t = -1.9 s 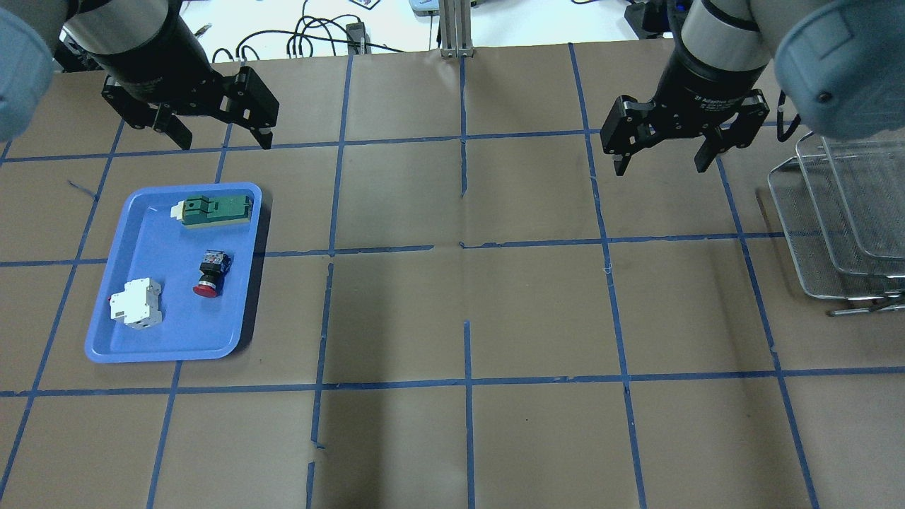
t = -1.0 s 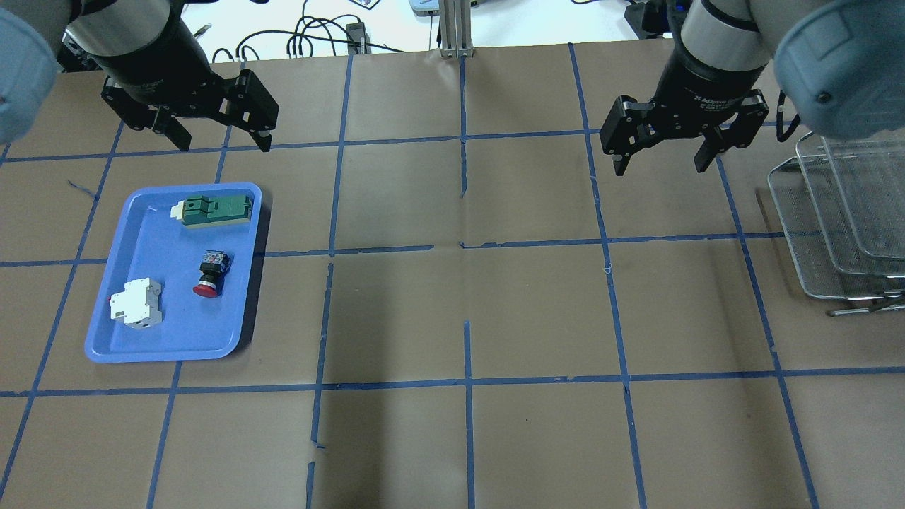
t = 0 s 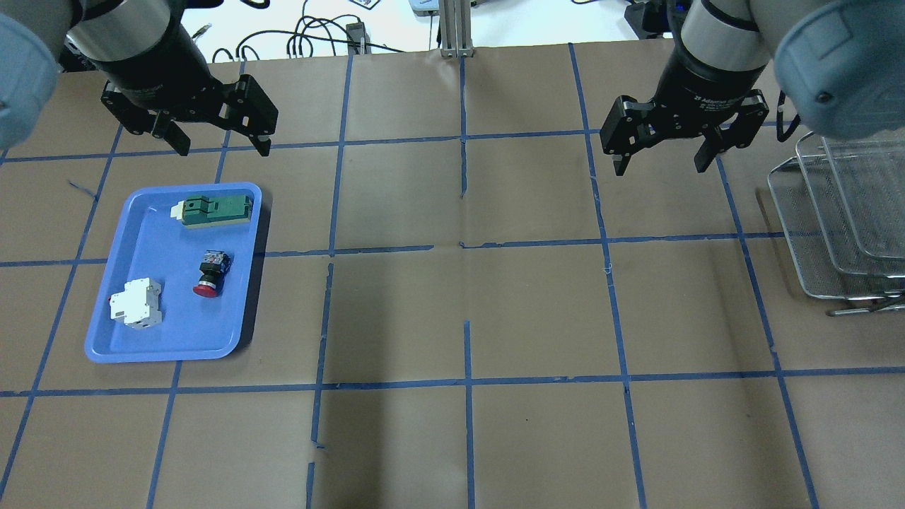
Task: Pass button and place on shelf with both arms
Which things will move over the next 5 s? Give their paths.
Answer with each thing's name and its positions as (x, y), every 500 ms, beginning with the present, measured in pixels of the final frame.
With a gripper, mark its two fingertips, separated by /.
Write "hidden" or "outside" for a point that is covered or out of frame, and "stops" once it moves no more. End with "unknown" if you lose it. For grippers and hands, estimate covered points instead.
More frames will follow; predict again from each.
red push button: (211, 273) (211, 273) (211, 273) (211, 273) (211, 273) (210, 271) (210, 269) (222, 257) (324, 197) (444, 167) (477, 155)
robot's left gripper: (190, 153)/(263, 154) (191, 158)/(262, 162) (166, 192)/(228, 196) (168, 248)/(217, 253) (185, 277)/(229, 284) (191, 280)/(233, 286) (202, 284)/(229, 287) (215, 261)/(230, 262) (325, 209)/(340, 203) (461, 182)/(473, 166) (510, 169)/(513, 147)

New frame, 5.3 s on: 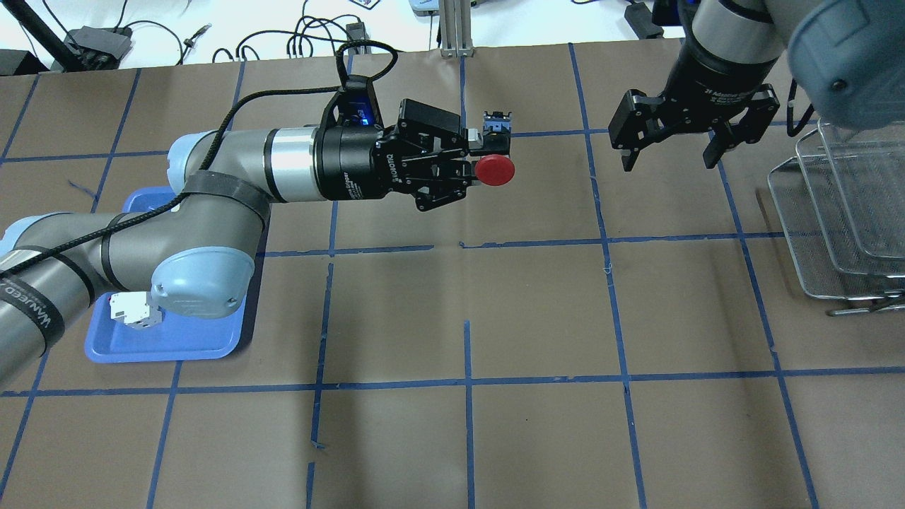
red push button: (495, 148) (495, 146) (495, 144) (495, 143) (495, 143) (495, 143) (495, 143) (495, 143) (495, 143) (496, 145) (533, 156)
robot's left gripper: (511, 169)/(512, 148) (510, 166)/(511, 145) (510, 163)/(510, 143) (510, 163)/(511, 142) (511, 163)/(512, 142) (511, 162)/(512, 142) (511, 162)/(512, 142) (511, 162)/(512, 142) (511, 161)/(512, 141) (508, 169)/(508, 132) (495, 175)/(494, 113)
robot's right gripper: (630, 163)/(705, 162) (634, 171)/(708, 170) (669, 172)/(733, 171) (654, 164)/(692, 187) (604, 105)/(614, 154) (544, 69)/(544, 131) (515, 72)/(518, 134) (484, 86)/(491, 142) (475, 100)/(482, 136) (478, 113)/(484, 138) (487, 112)/(494, 137)

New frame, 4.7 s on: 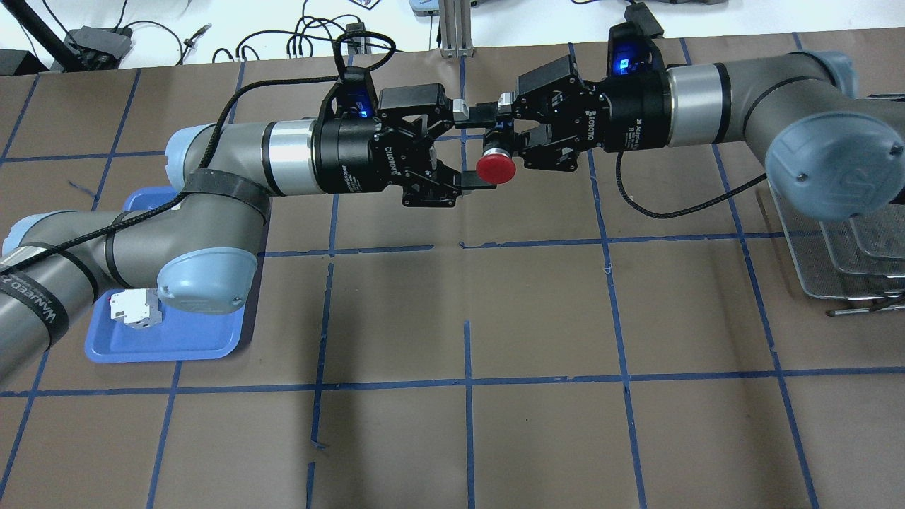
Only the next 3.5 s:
red push button: (496, 147) (561, 162) (688, 176) (788, 184) hidden hidden hidden (884, 173)
robot's left gripper: (501, 177)/(501, 121) (476, 161)/(472, 96) (390, 142)/(396, 86) (319, 138)/(356, 97) (207, 149)/(272, 136) (170, 187)/(242, 182) stops
robot's right gripper: (478, 111)/(484, 137) (520, 123)/(529, 145) (643, 162)/(665, 171) (840, 169)/(873, 169) outside outside (806, 133)/(882, 119) (658, 135)/(731, 133)

